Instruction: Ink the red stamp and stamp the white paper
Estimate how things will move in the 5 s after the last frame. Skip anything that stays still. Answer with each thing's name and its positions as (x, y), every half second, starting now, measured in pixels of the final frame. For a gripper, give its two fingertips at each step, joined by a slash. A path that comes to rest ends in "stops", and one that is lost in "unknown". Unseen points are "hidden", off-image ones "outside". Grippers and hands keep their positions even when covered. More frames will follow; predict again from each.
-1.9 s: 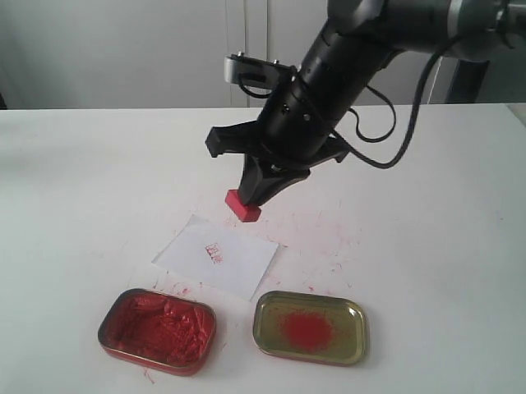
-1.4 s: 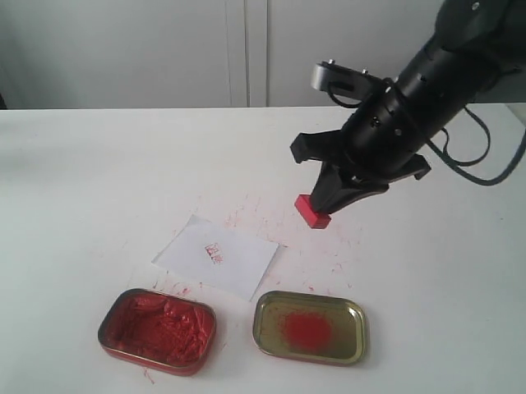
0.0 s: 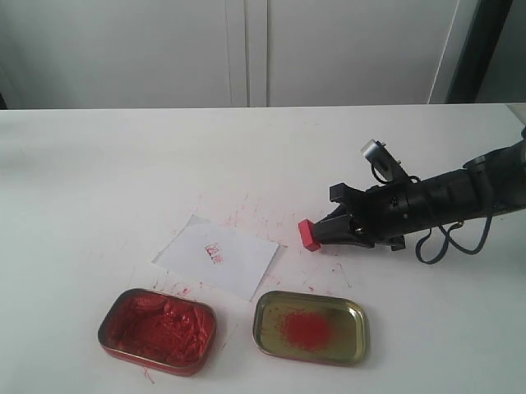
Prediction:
robot's right gripper: (310, 230)/(315, 234) (308, 227)/(320, 236) (311, 223)/(329, 236) (338, 210)/(357, 223) (352, 212)/(365, 219) (415, 229)/(415, 229) (480, 226)/(480, 226) (497, 223)/(497, 223) (524, 231)/outside outside outside

